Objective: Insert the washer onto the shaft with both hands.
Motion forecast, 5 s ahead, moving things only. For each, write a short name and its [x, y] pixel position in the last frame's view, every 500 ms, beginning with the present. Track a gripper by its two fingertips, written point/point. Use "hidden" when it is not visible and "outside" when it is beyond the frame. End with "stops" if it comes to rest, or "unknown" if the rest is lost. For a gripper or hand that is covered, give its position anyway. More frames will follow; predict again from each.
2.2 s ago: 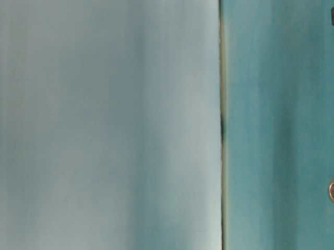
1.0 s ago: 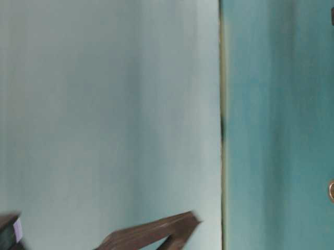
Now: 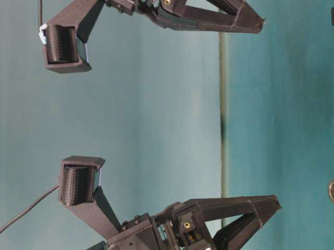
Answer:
left gripper: [279, 206]/[275, 198] [289, 206]/[277, 196] [327, 209]/[296, 192] [333, 207]/[318, 190] [333, 203]/[318, 188] [333, 199]/[317, 186] [333, 197]/[320, 184] [333, 196]/[324, 184] [333, 198]/[326, 185] [333, 197]/[328, 185] [333, 195]/[330, 186]
right gripper: [263, 22]/[259, 29] [295, 14]/[267, 30] [313, 11]/[279, 30] [333, 6]/[302, 27] [333, 7]/[309, 27] [333, 7]/[315, 28] [333, 7]/[320, 27] [333, 6]/[323, 27] [333, 7]/[323, 28] [333, 8]/[326, 25] [333, 10]/[330, 23]

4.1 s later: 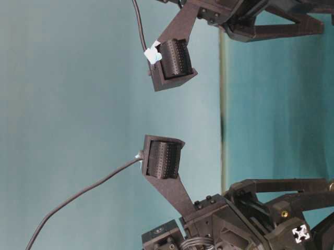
silver ring washer: [332, 191] [333, 191] [333, 190] [333, 190] [333, 190] hidden hidden [298, 177] [264, 173] [242, 164] [237, 150]
dark threaded metal shaft: [333, 22] hidden hidden hidden hidden hidden [330, 33] [319, 30] [292, 49] [274, 60] [271, 58]
left gripper: [333, 198]/[327, 185] [333, 197]/[329, 185] [333, 195]/[331, 186] [333, 194]/[332, 186] [333, 194]/[333, 187] [333, 194]/[333, 187] [327, 191]/[324, 184] [307, 183]/[298, 176] [272, 178]/[263, 172] [249, 168]/[241, 164] [241, 151]/[235, 148]
right gripper: [333, 7]/[323, 28] [333, 9]/[327, 25] [333, 11]/[330, 22] [333, 12]/[333, 19] [333, 14]/[333, 20] [333, 14]/[333, 21] [333, 10]/[330, 17] [329, 8]/[320, 14] [306, 28]/[296, 30] [292, 39]/[281, 39] [290, 39]/[279, 37]

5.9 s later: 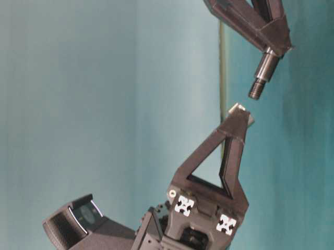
silver ring washer: [242, 115] [247, 108] [251, 98] [255, 88] [261, 80] [267, 73] [270, 72] [268, 74] [272, 74] stops
dark threaded metal shaft: [266, 69] [260, 78] [261, 78] [261, 77] [260, 79] [259, 80] [263, 80] [265, 82] [269, 81] stops
left gripper: [242, 111]/[241, 114] [249, 103]/[248, 107] [252, 92]/[252, 98] [255, 81]/[256, 88] [261, 72]/[261, 79] [268, 64]/[266, 72] [277, 64]/[269, 72] [285, 75]/[266, 85] [265, 126]/[257, 127] [238, 181]/[229, 172] [211, 236]/[201, 217]
right gripper: [285, 53]/[275, 48] [278, 63]/[267, 57] [279, 64]/[269, 57] [281, 65]/[271, 58] [281, 65]/[270, 59] [281, 65]/[270, 59] [284, 65]/[273, 59] [283, 66]/[272, 61] [286, 64]/[275, 60] [288, 63]/[276, 60] [289, 63]/[277, 60]

